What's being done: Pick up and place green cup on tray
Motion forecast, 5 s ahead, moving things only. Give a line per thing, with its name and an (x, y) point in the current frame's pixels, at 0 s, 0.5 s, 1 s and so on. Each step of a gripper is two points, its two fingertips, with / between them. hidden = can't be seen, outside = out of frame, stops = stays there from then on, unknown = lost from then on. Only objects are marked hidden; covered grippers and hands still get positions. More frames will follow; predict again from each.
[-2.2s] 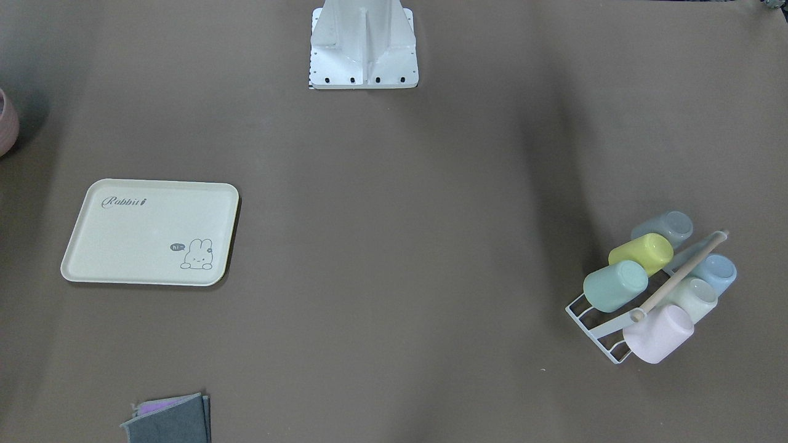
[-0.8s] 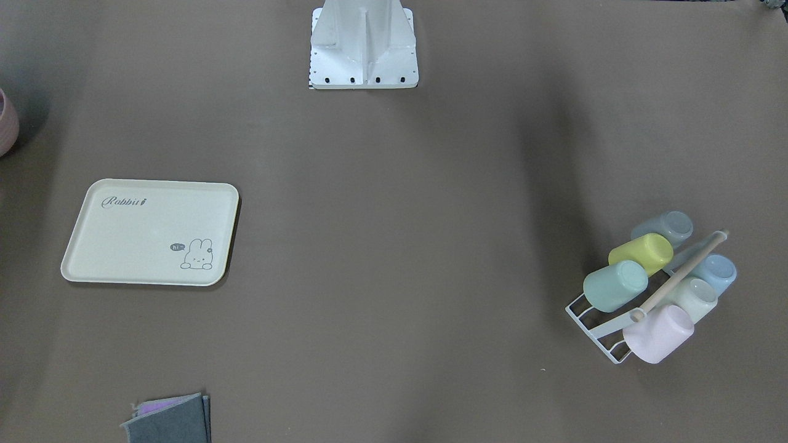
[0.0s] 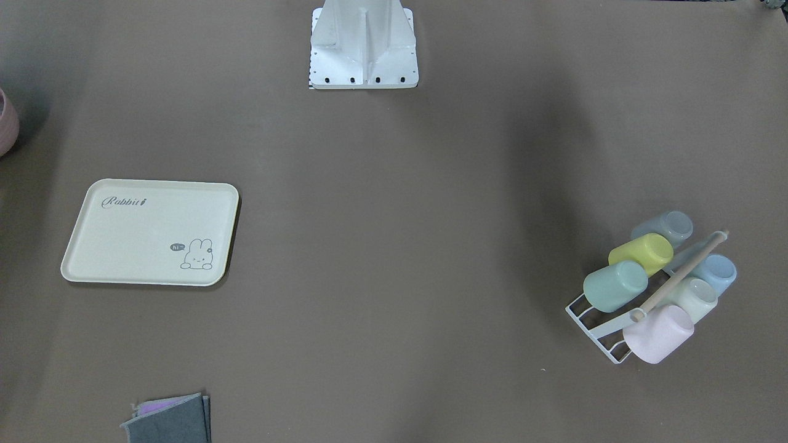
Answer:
cream rabbit tray: (150, 233) (150, 233) (150, 233) (150, 233) (150, 233) (150, 233) (150, 233) (151, 233) (154, 234) (177, 220) (215, 208)
robot's left gripper: outside outside outside/(764, 165) outside/(726, 197) (740, 220)/(681, 205) (693, 224)/(656, 208) (659, 241)/(656, 220) (610, 254)/(633, 231) (598, 265)/(628, 240) (594, 275)/(625, 251) (590, 283)/(621, 259)
robot's right gripper: outside outside outside outside (30, 225)/outside (62, 247)/(19, 245) (78, 243)/(40, 241) (86, 239)/(61, 238) (78, 237)/(76, 237) (89, 231)/(88, 232) (133, 216)/(131, 217)

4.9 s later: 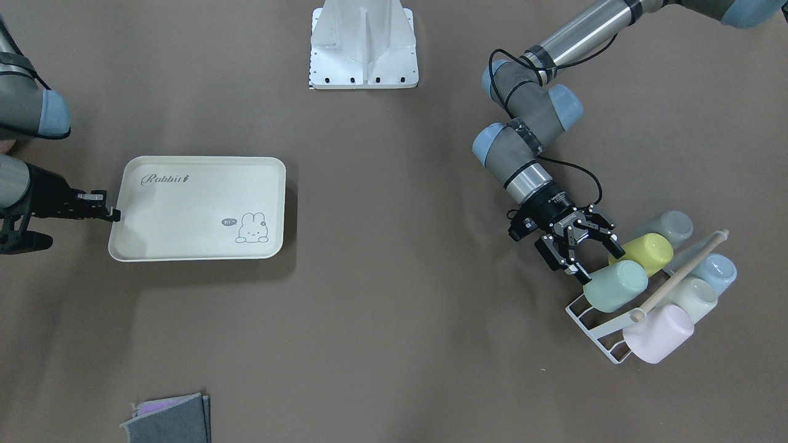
cream rabbit tray: (198, 208) (280, 207) (345, 208) (369, 210) (373, 206) stops
robot's left gripper: (590, 281)/(621, 258) (592, 289)/(623, 265) (595, 293)/(626, 269) (596, 296)/(626, 272) (594, 298)/(625, 274) (595, 301)/(625, 277) (603, 302)/(626, 284) (606, 308)/(630, 292) (605, 307)/(629, 291) (605, 300)/(629, 285) (596, 289)/(621, 275)
robot's right gripper: (121, 217)/(119, 218) (213, 215)/(211, 215) (275, 218)/(274, 218) (298, 218)/(297, 218) (302, 213)/(300, 213) (311, 205)/(299, 207) (269, 216)/(235, 218) (125, 218)/(77, 219) outside outside outside

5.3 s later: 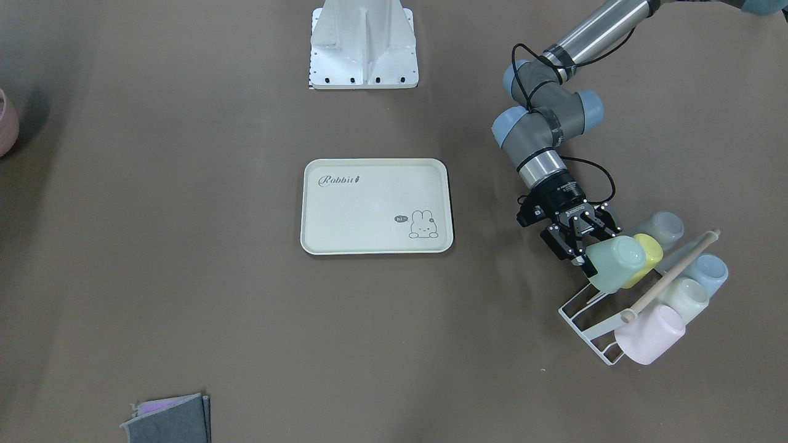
green cup: (613, 263) (616, 245) (618, 227) (612, 210) (567, 194) (484, 188) (420, 165) (385, 158) (376, 167) (372, 174) (373, 178)
robot's left gripper: (595, 275)/(622, 262) (603, 264)/(631, 251) (603, 246)/(634, 234) (592, 218)/(623, 211) (543, 195)/(566, 203) (468, 184)/(473, 194) (417, 169)/(407, 160) (370, 153)/(357, 128) (374, 178)/(362, 151) (373, 192)/(361, 166) (379, 196)/(368, 170)

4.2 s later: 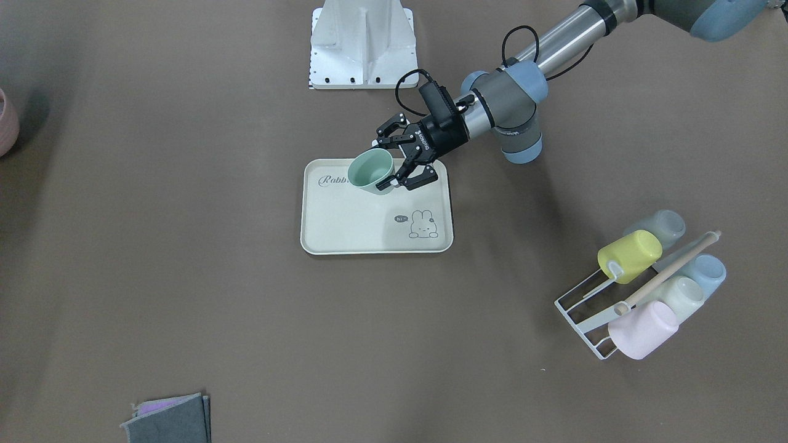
green cup: (372, 171) (373, 175) (374, 180) (373, 184) (371, 189) (370, 193) (374, 196) (378, 199) (383, 200) stops
robot's left gripper: (376, 186)/(363, 159) (374, 195)/(362, 169) (379, 196)/(368, 169) (375, 194)/(364, 166) (372, 199)/(361, 172) (373, 205)/(361, 179) (374, 208)/(363, 182) (390, 218)/(374, 181) (395, 213)/(378, 176) (386, 208)/(368, 170) (428, 247)/(396, 211)

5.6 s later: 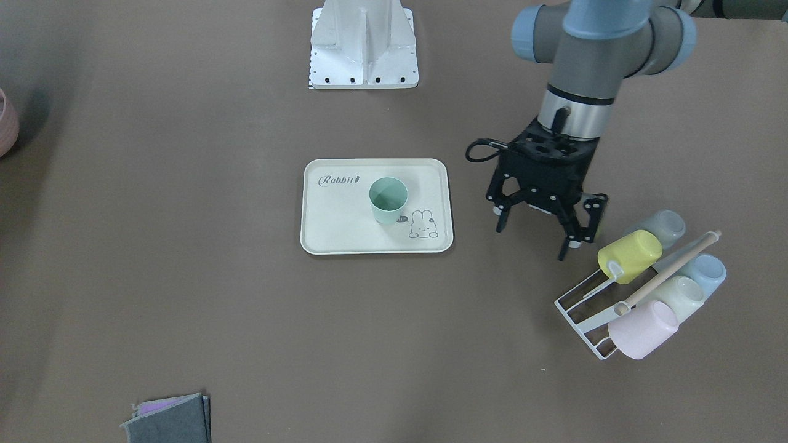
robot's left gripper: (556, 256)/(501, 230) (722, 265)/(650, 246) outside/(745, 231) outside outside outside stops

